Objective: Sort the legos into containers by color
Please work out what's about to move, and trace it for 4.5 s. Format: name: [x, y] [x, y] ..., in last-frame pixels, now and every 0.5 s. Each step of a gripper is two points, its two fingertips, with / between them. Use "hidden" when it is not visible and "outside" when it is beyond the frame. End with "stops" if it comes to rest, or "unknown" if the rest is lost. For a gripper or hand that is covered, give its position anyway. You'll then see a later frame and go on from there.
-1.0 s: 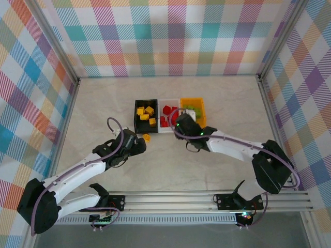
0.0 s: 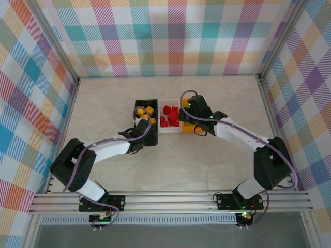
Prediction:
robot's left gripper: [138, 137]/[153, 137] [142, 136]/[150, 136] [141, 122]/[148, 121] [134, 107]/[152, 104] [109, 106]/[130, 102] [93, 127]/[111, 122] [101, 128]/[118, 125] [102, 125]/[120, 122] stops
robot's right gripper: [183, 113]/[198, 115] [188, 110]/[203, 112] [191, 118]/[206, 121] [192, 118]/[210, 122] [201, 120]/[219, 125] [207, 121]/[226, 126] [206, 120]/[225, 124] [217, 118]/[237, 119] [224, 123]/[242, 125] [223, 119]/[240, 120]

